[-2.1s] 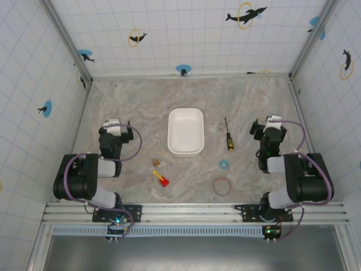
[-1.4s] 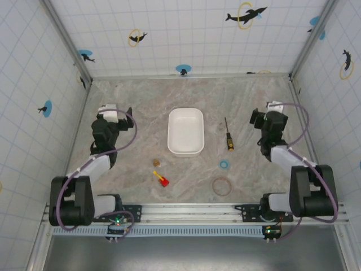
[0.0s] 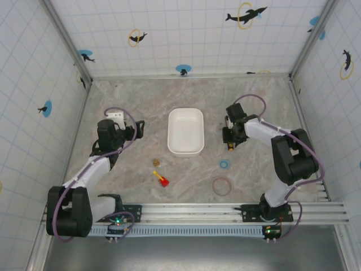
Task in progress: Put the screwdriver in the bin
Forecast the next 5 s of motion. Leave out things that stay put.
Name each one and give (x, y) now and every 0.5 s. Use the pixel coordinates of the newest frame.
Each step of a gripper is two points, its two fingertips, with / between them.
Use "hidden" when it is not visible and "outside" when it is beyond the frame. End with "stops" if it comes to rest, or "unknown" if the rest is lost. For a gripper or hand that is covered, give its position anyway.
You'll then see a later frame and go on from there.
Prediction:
black and yellow screwdriver: (229, 137) (228, 137) (226, 129) (206, 119) (187, 111) (186, 123) (186, 134) stops
robot's right gripper: (224, 139)/(232, 139) (226, 141)/(231, 141) (224, 135)/(228, 135) (196, 100)/(201, 101) (183, 123)/(188, 123) (181, 135)/(186, 135) (182, 138)/(187, 139) (184, 140)/(189, 141) (184, 140)/(189, 141) (181, 139)/(192, 140) (194, 120)/(208, 117)

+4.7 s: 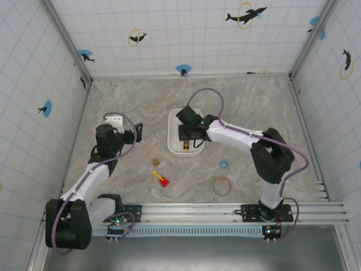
robot's left gripper: (124, 124)/(141, 125) (116, 124)/(135, 124) (109, 122)/(130, 121) stops
robot's right gripper: (181, 134)/(194, 133) (230, 115)/(245, 114) (269, 125)/(282, 129) (269, 119)/(282, 124) (264, 120)/(277, 124) (259, 120)/(279, 125) stops

